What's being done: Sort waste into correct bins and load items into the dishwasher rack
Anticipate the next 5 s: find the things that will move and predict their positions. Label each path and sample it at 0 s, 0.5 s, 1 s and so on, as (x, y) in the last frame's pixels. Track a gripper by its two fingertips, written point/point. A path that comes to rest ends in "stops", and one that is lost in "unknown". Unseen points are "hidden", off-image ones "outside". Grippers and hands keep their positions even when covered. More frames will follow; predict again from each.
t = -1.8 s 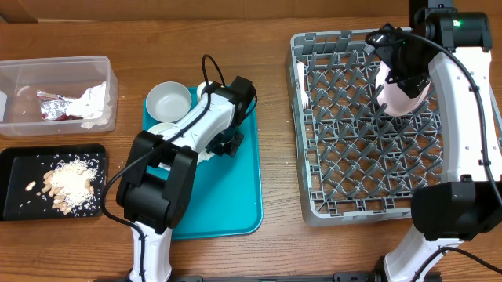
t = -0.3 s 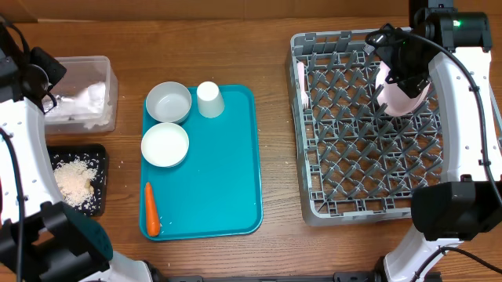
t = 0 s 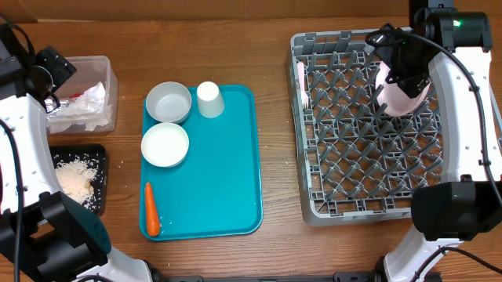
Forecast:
robot's left gripper: (42, 84)/(63, 63) (67, 105)/(96, 75) (61, 161)/(96, 129) stops
robot's right gripper: (370, 54)/(401, 84) (370, 54)/(401, 84) (370, 54)/(401, 84) (370, 46)/(400, 77) (352, 50)/(381, 80) (234, 77)/(273, 83) (204, 103)/(247, 103) (191, 130)/(230, 130) (185, 148)/(222, 146) (176, 144)/(211, 145) (176, 147)/(201, 149)

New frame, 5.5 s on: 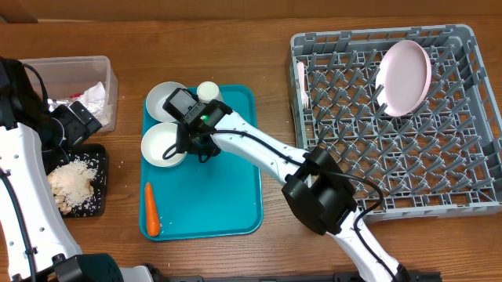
white bowl: (165, 145) (182, 133) (199, 121) (216, 109) (304, 120) (392, 131) (463, 139) hidden (485, 158) hidden (493, 152)
robot's right gripper: (183, 148)/(202, 150) (191, 151)/(198, 151) (209, 153)/(209, 154) (244, 117)/(245, 117) (399, 89)/(399, 89) (474, 132)/(474, 132) (498, 160)/(499, 161) outside outside (495, 177)/(496, 179) (466, 160)/(470, 165)

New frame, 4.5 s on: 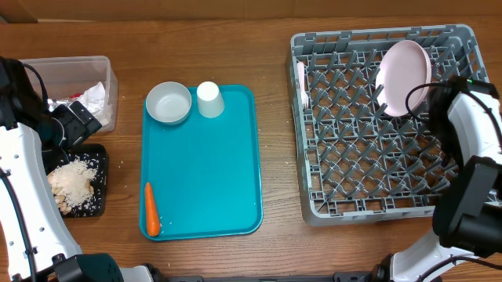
white bowl: hidden (493, 152) (490, 158) (489, 160) (488, 160) (488, 160) (488, 160) (487, 160) (485, 158) (446, 126) (395, 125)
robot's right gripper: (495, 177)/(496, 179) (466, 160)/(470, 165) (458, 135)/(477, 158) (449, 115)/(481, 141) (460, 134)/(489, 159) (463, 140)/(476, 152) (464, 142)/(478, 154) (468, 149)/(475, 154) (472, 145)/(472, 146) (433, 107)/(433, 107) (394, 114)/(394, 114)

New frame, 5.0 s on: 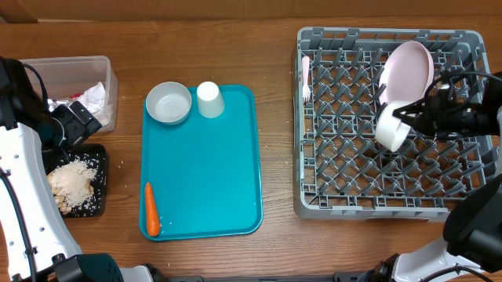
white bowl: (395, 125) (397, 125) (399, 125) (402, 124) (410, 128) (433, 145) (459, 166) stops
grey dishwasher rack: (395, 124) (395, 124) (395, 124) (395, 124) (398, 125) (406, 133) (413, 142) stops
pink plate: (406, 78) (406, 78) (406, 78) (406, 75) (407, 73) (409, 81) (412, 90) stops
pale pink fork: (306, 79) (306, 79) (306, 79) (306, 79) (307, 83) (310, 103) (313, 125) stops
robot's right gripper: (394, 114)/(394, 114) (395, 112)/(395, 112) (397, 115)/(397, 115) (394, 117)/(394, 117) (415, 118)/(415, 119) (444, 132)/(449, 142) (469, 143)/(495, 181) (411, 119)/(444, 145) (319, 128)/(348, 127) (316, 143)/(339, 142) (318, 154)/(332, 153)

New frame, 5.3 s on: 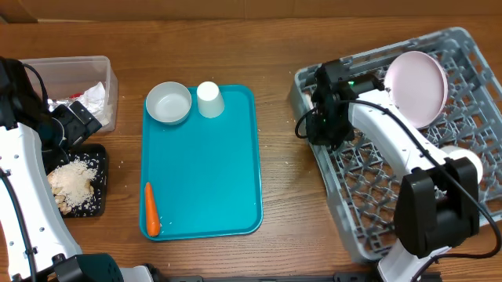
white bowl: (458, 168) hidden hidden hidden hidden hidden hidden (446, 175) stops
pink plate: (416, 90) (420, 90) (424, 91) (428, 91) (424, 89) stops
pale pink fork: (315, 115) hidden hidden hidden (321, 99) (321, 99) hidden hidden (321, 99) stops
robot's right gripper: (317, 144)/(321, 143) (318, 130)/(322, 130) (319, 117)/(321, 117) (317, 114)/(319, 114) (314, 118)/(317, 118) (299, 107)/(328, 104) (243, 81)/(278, 75) (197, 91)/(231, 81) (196, 90)/(229, 81) (192, 97)/(224, 86) (192, 99)/(223, 87)

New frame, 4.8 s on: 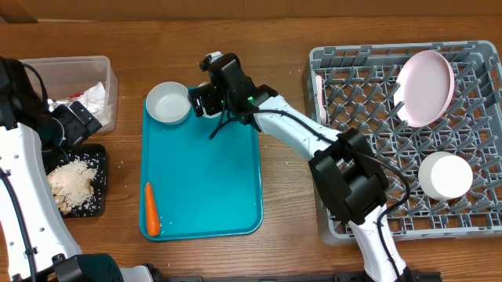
white cup: (209, 99) (209, 99) (209, 99) (209, 99) (211, 101) (256, 69) (356, 56) (473, 66) (493, 89) (488, 102) (483, 112)
robot's right gripper: (191, 99)/(222, 87) (193, 100)/(224, 88) (194, 101)/(224, 89) (199, 96)/(219, 89) (202, 97)/(222, 90) (232, 61)/(256, 58) (403, 11)/(430, 22) outside outside (490, 90)/outside (487, 92)/outside

